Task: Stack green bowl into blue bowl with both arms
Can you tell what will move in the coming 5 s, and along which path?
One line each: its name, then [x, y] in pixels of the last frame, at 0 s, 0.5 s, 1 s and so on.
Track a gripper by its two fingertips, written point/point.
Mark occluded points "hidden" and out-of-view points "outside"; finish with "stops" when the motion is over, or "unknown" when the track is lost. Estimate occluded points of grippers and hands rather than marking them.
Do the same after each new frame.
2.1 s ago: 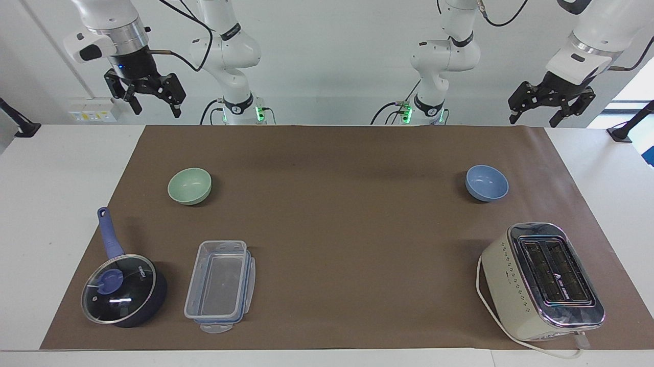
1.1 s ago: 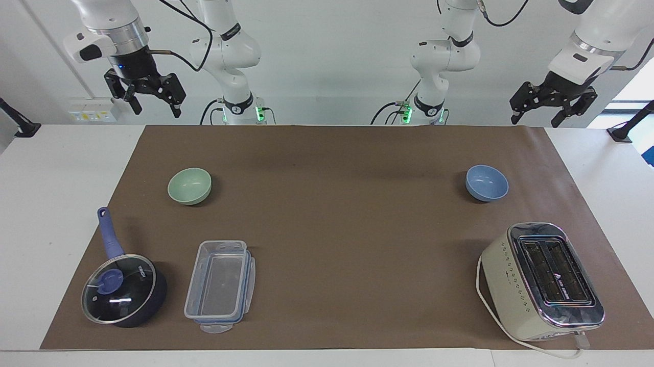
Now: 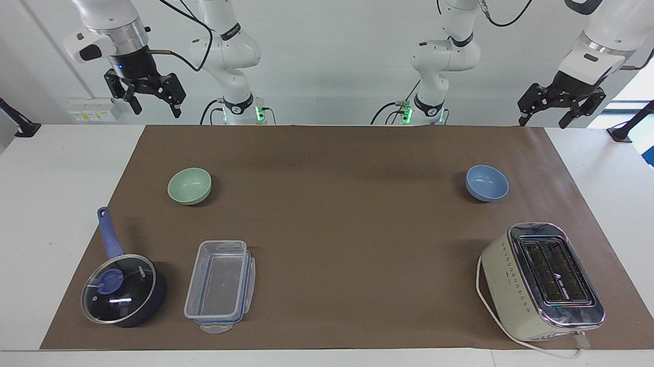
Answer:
blue bowl: [487, 183] [487, 183] [487, 183] [487, 183] [487, 183] [487, 183] [487, 183] [487, 183] [486, 184] [468, 184] [415, 182]
robot's left gripper: [525, 124]/[562, 125] [524, 122]/[561, 125] [523, 122]/[560, 125] [519, 131]/[554, 133] [511, 154]/[541, 158] [503, 172]/[529, 176] [503, 184]/[526, 187] [496, 187]/[516, 191] [501, 190]/[505, 191] [491, 189]/[492, 189] [434, 185]/[435, 185]

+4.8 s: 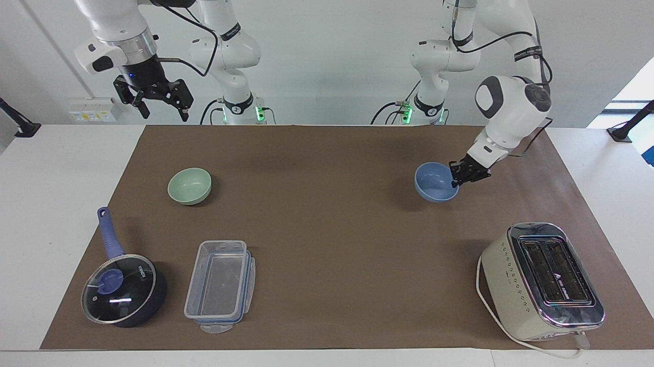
blue bowl: [436, 182] [370, 180] [338, 182] stops
robot's left gripper: [456, 187]/[457, 187] [387, 182]/[388, 182] [353, 184]/[354, 184] [351, 186]/[355, 186] [343, 185]/[367, 185] [381, 186]/[410, 187] [451, 154]/[485, 160] [501, 136]/[541, 141] [510, 137]/[550, 141] [510, 133]/[549, 137] [514, 131]/[552, 136]
robot's right gripper: [148, 116]/[184, 119] [148, 116]/[184, 119] [148, 116]/[184, 119] [148, 117]/[184, 120] [141, 135]/[177, 135] [140, 177]/[173, 174] [153, 187]/[182, 183] [156, 192]/[183, 188] [155, 191]/[182, 186] [165, 191]/[175, 189] [166, 181]/[167, 181]

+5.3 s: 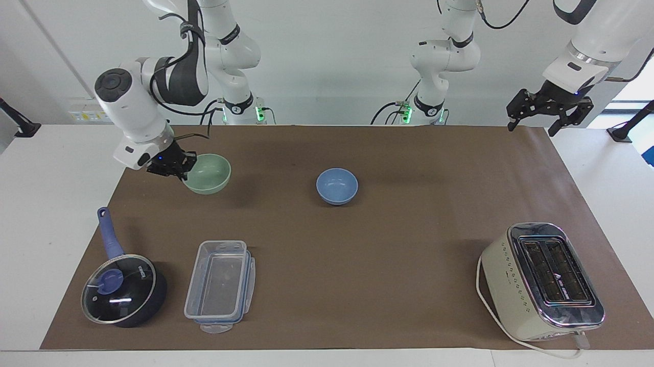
green bowl: [206, 174] [266, 173] [319, 174] [331, 174] [335, 174] [335, 175] [336, 177] [337, 179] stops
robot's right gripper: [182, 178]/[184, 178] [243, 176]/[244, 176] [300, 176]/[301, 176] [310, 175]/[311, 175] [313, 176]/[314, 175] [313, 176]/[314, 176] [316, 178]/[318, 178] [316, 180]/[318, 179] [307, 180]/[327, 178] [271, 176]/[301, 175] [210, 161]/[242, 163]

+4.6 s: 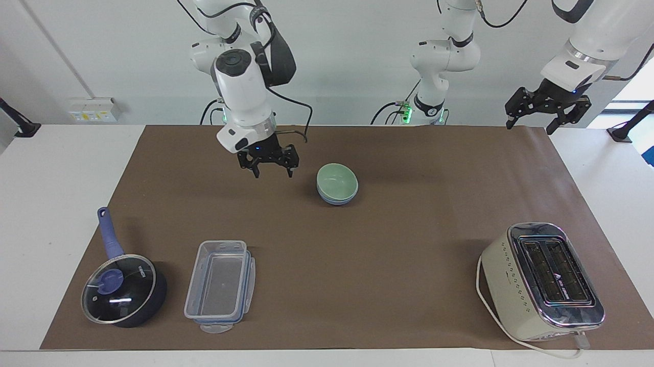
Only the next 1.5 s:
robot's right gripper: [258, 176]/[289, 175] [199, 156]/[233, 158] [163, 116]/[198, 120] [154, 108]/[190, 112]

